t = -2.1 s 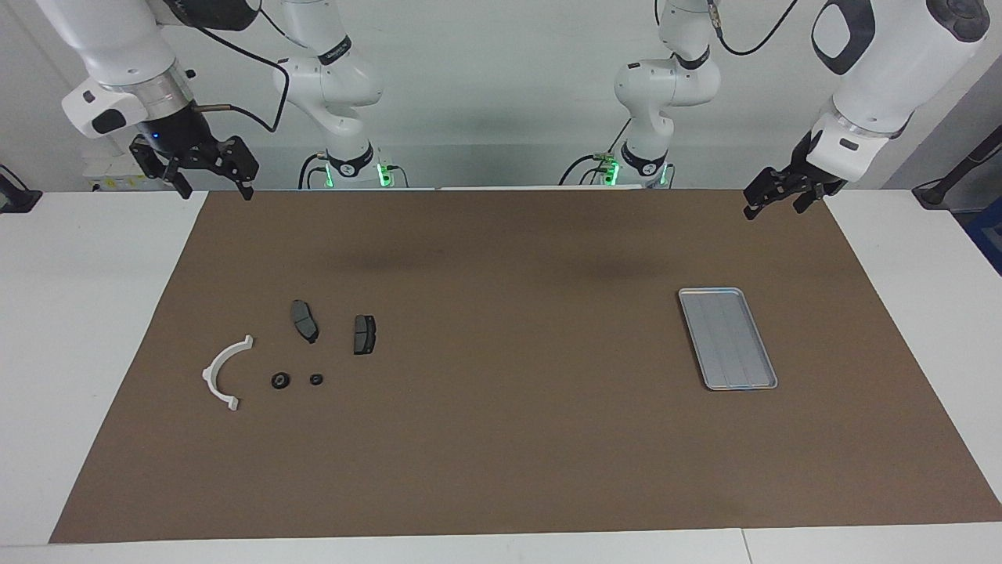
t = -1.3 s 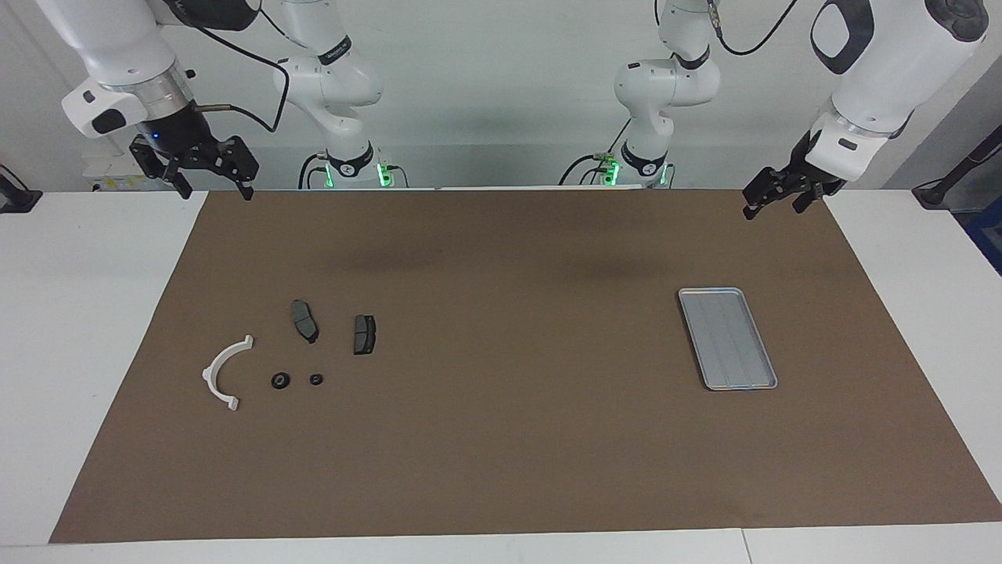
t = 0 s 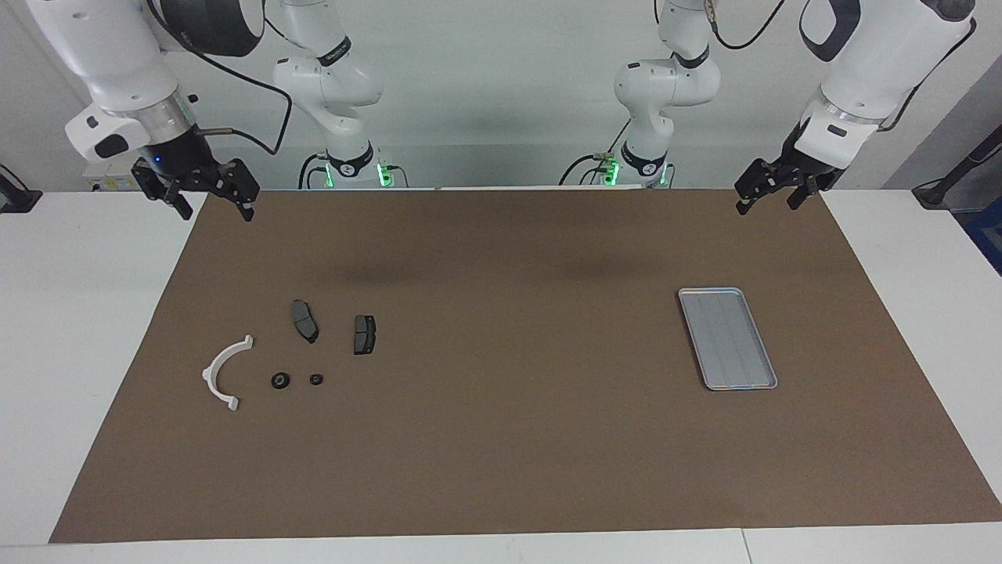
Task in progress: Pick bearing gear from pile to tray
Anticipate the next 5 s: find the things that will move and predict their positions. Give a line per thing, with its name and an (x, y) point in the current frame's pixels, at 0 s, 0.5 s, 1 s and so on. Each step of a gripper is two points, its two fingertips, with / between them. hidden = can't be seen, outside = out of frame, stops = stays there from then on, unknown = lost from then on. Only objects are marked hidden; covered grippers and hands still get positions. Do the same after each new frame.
larger black bearing gear: (280, 379) (280, 379) (280, 379) (280, 379) (280, 379) (280, 379) (280, 379) (280, 379) (293, 370) (360, 332) (472, 292)
robot's left gripper: (742, 212)/(789, 207) (713, 232)/(757, 225) (680, 241)/(722, 232) (679, 243)/(720, 233) (678, 242)/(719, 233) (678, 242)/(719, 233) (675, 242)/(716, 233) (672, 241)/(713, 233) (665, 241)/(707, 232) (659, 241)/(700, 231) (656, 245)/(697, 235)
robot's right gripper: (191, 230)/(248, 232) (191, 275)/(246, 277) (201, 339)/(253, 341) (226, 368)/(275, 369) (237, 385)/(285, 386) (257, 386)/(303, 386) (256, 380)/(301, 380) (264, 379)/(293, 378) (272, 379)/(289, 379) (354, 327)/(372, 330) (478, 284)/(494, 289)

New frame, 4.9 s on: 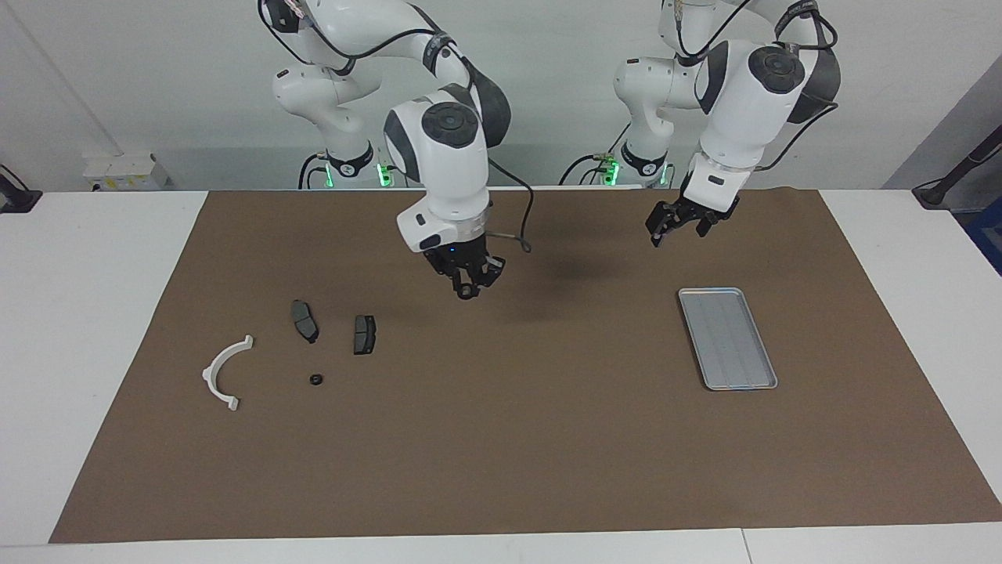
larger black bearing gear: (467, 290) (489, 297) (511, 305) (521, 310) stops
robot's left gripper: (659, 243)/(700, 234) (653, 247)/(693, 236) (645, 248)/(685, 238) (642, 248)/(682, 237) (634, 248)/(674, 237) (595, 264)/(632, 250) (534, 284)/(568, 266) (497, 320)/(530, 300) (502, 322)/(534, 302) (504, 323)/(533, 305) (511, 319)/(526, 310)
robot's right gripper: (457, 289)/(473, 294) (498, 297)/(513, 301) (513, 309)/(527, 313) (510, 310)/(529, 315) (484, 308)/(523, 320) (359, 339)/(407, 341) (278, 361)/(327, 357) (288, 373)/(332, 369) stops

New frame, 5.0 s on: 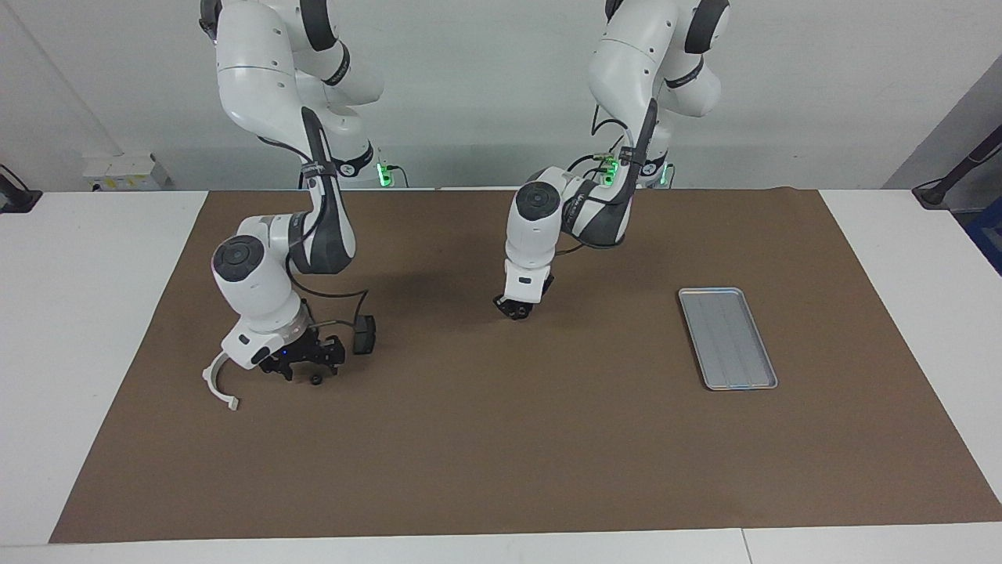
larger black bearing gear: (518, 313) (524, 308) (579, 300) (637, 295) (685, 299) (703, 307) (707, 313) stops
smaller black bearing gear: (316, 379) (316, 379) (316, 379) (316, 379) (341, 357) (413, 305) (479, 282) (513, 285) (521, 306) (520, 315) (520, 318)
robot's left gripper: (512, 319)/(526, 310) (520, 313)/(532, 305) (562, 305)/(574, 297) (644, 299)/(657, 293) (686, 308)/(701, 304) (697, 311)/(711, 309) (707, 316)/(721, 314) (703, 320)/(717, 318) (702, 321)/(716, 318) (698, 321)/(728, 316) (688, 326)/(726, 319)
robot's right gripper: (291, 377)/(333, 372) (294, 380)/(333, 376) (300, 382)/(333, 378) (312, 383)/(323, 381) (320, 358)/(333, 358) (423, 300)/(435, 301) (497, 267)/(508, 270) (515, 286)/(525, 289) (517, 311)/(527, 313) (508, 316)/(527, 321) (489, 320)/(517, 328)

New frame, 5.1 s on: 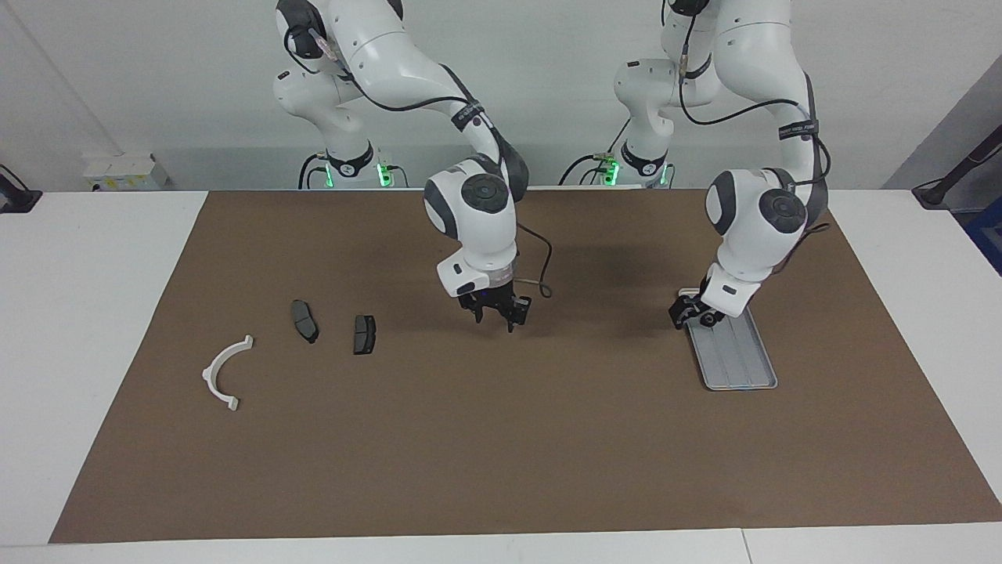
smaller black bearing gear: (520, 318) (520, 318) (520, 318) (520, 318) (520, 318) (520, 318) (520, 318) (520, 318) (603, 338) (682, 347) (738, 352)
robot's left gripper: (679, 327)/(717, 319) (598, 322)/(634, 307) (516, 314)/(551, 297) (505, 320)/(539, 302) (503, 323)/(536, 305) (505, 327)/(536, 310) (511, 326)/(526, 317) (527, 328)/(535, 322) (608, 341)/(616, 335) (702, 349)/(711, 346) (745, 357)/(755, 355)
robot's right gripper: (481, 321)/(510, 330) (391, 327)/(441, 332) (264, 319)/(320, 311) (233, 239)/(289, 233) (225, 228)/(282, 223) (218, 210)/(275, 206) (212, 207)/(270, 205) stops

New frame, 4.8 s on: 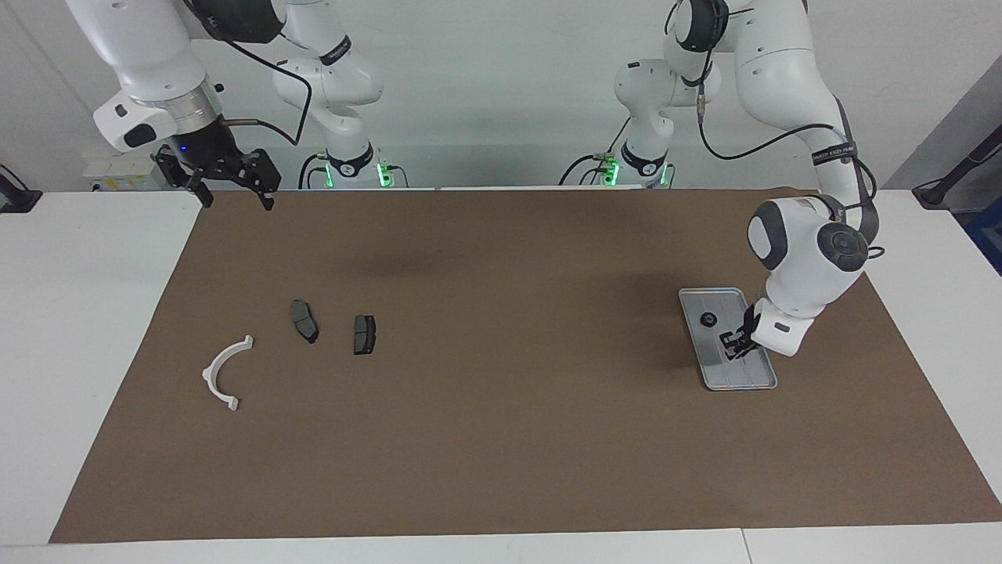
robot's left gripper: (731, 356)/(741, 354) (753, 356)/(763, 354) (751, 356)/(760, 353) (742, 354)/(751, 352) (730, 348)/(766, 338) (743, 287)/(783, 277) (743, 231)/(785, 222) (735, 234)/(778, 226) (733, 250)/(776, 243) (736, 251)/(780, 244) (746, 233)/(792, 226)

